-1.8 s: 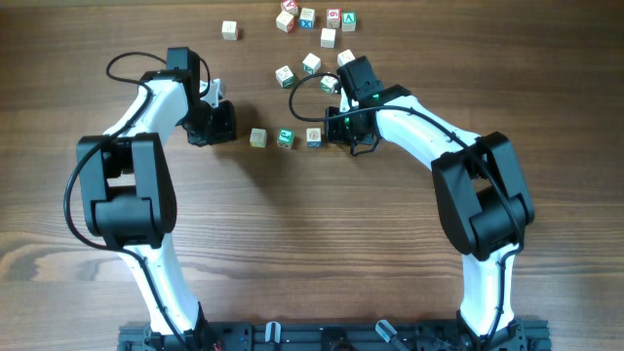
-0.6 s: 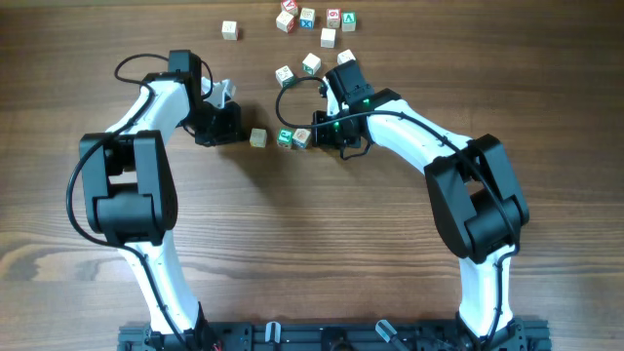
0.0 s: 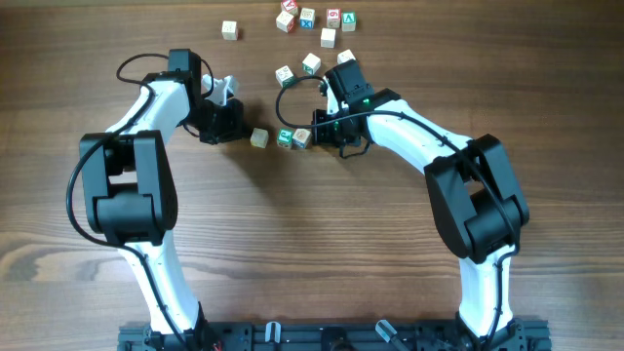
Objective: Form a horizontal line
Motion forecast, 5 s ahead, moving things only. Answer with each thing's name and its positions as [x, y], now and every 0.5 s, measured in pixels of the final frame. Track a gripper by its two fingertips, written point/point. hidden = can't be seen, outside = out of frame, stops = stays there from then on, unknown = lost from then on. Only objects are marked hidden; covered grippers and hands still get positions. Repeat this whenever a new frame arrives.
plain-topped wooden block: [259, 137] [269, 143] [270, 145] [270, 145] [270, 145] [274, 142] [274, 141] [271, 141] stops
left gripper: [251, 135]/[250, 132] [265, 135]/[265, 132] [255, 137]/[255, 134] [242, 148]/[243, 145] [251, 149]/[252, 146] [262, 146]/[263, 142] [263, 143]/[264, 140] [257, 142]/[258, 138] [253, 140]/[253, 137] [253, 141]/[254, 138] [228, 145]/[229, 142]
right gripper: [312, 140]/[312, 137] [311, 140]/[311, 137] [309, 141]/[309, 137] [309, 141]/[309, 137] [309, 141]/[309, 137] [310, 141]/[310, 137] [310, 141]/[310, 137] [307, 142]/[307, 138] [305, 142]/[305, 138] [310, 139]/[310, 136] [305, 113]/[305, 109]

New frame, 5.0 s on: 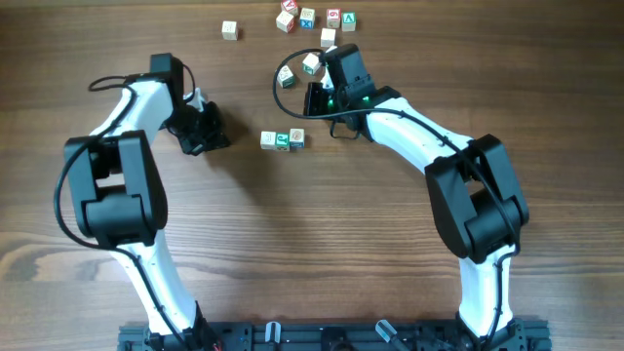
right gripper: [305, 113]/[305, 109] [299, 123]/[300, 119] [294, 132]/[295, 128] [294, 133]/[295, 129] [293, 134]/[293, 130] [293, 134]/[293, 131] [298, 125]/[299, 121] [319, 129]/[320, 125] [307, 125]/[308, 121] [295, 132]/[295, 128] [293, 134]/[293, 130]

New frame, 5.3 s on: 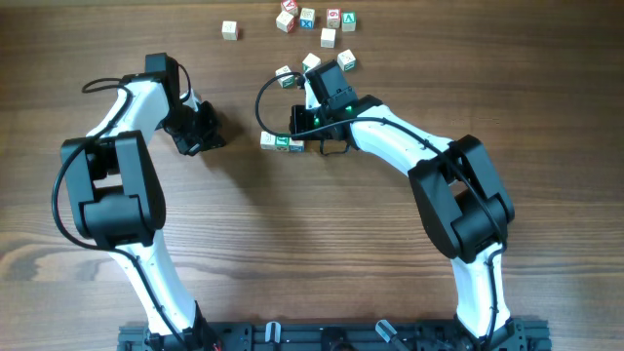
right gripper: [293, 135]/[293, 131] [294, 134]/[294, 130] [299, 132]/[299, 128] [316, 138]/[316, 134] [309, 144]/[309, 140] [306, 145]/[306, 141] [300, 146]/[300, 142] [298, 145]/[298, 142] [297, 144]/[297, 140] [295, 142]/[295, 138] [293, 127]/[293, 123]

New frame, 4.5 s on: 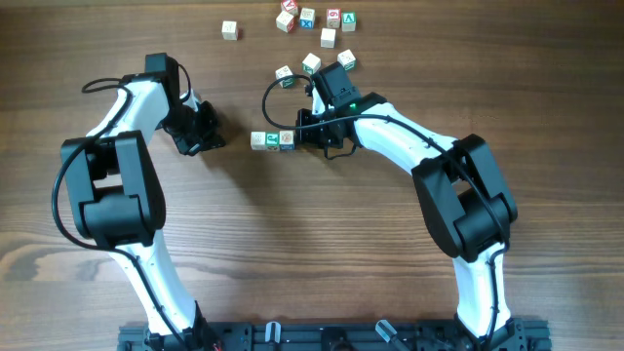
right gripper: [295, 142]/[295, 138] [293, 127]/[293, 123] [291, 111]/[291, 107] [288, 101]/[288, 97] [277, 114]/[278, 110] [273, 120]/[274, 116] [276, 124]/[276, 120] [279, 135]/[277, 132] stops

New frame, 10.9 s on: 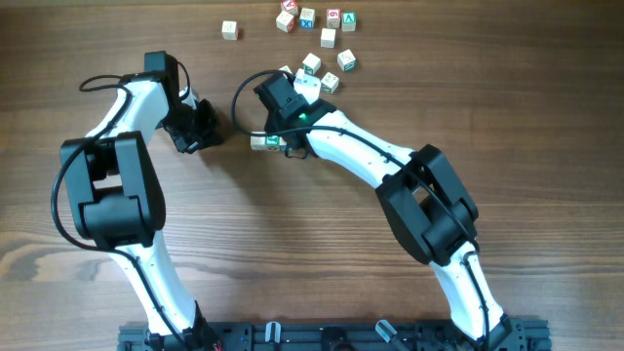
left gripper: [220, 143]/[222, 140] [215, 136]/[217, 133] [221, 128]/[224, 126] [236, 122]/[239, 120] [248, 117]/[251, 116] [250, 121]/[253, 121] [251, 124]/[254, 123] [253, 127]/[256, 126] stops
right gripper: [283, 135]/[281, 132] [315, 116]/[314, 113] [335, 112]/[333, 108] [345, 117]/[344, 113] [354, 121]/[352, 117] stops

